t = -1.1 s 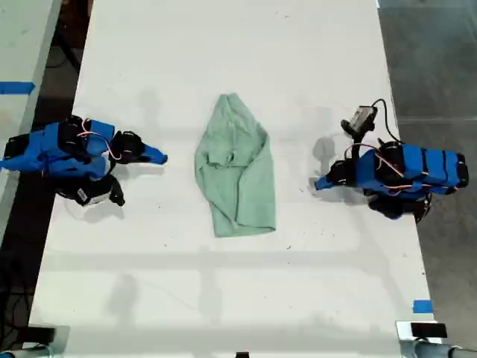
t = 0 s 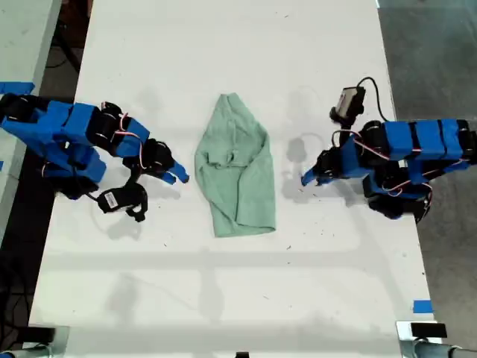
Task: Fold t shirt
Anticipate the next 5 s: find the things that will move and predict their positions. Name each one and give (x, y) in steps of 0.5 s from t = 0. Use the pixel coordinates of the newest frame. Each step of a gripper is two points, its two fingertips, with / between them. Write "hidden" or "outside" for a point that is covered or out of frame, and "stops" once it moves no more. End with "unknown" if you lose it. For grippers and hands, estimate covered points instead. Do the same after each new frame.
light green t-shirt: (236, 171) (236, 171) (235, 171) (234, 171) (234, 173) (236, 157) (237, 145) (237, 141) (237, 137) stops
robot's left gripper: (180, 181)/(185, 180) (210, 225)/(220, 227) (220, 232)/(221, 232) (219, 232)/(219, 232) (215, 232)/(215, 232) (218, 184)/(219, 184) (221, 117)/(221, 117) (224, 115)/(237, 113) (189, 57)/(197, 52) (152, 143)/(152, 143) (161, 182)/(161, 182)
robot's right gripper: (317, 182)/(308, 181) (289, 196)/(275, 196) (284, 205)/(270, 207) (278, 217)/(264, 220) (271, 226)/(270, 226) (257, 187)/(255, 187) (259, 129)/(258, 129) (272, 119)/(258, 112) (302, 101)/(287, 94) (331, 160)/(330, 160) (323, 187)/(322, 187)

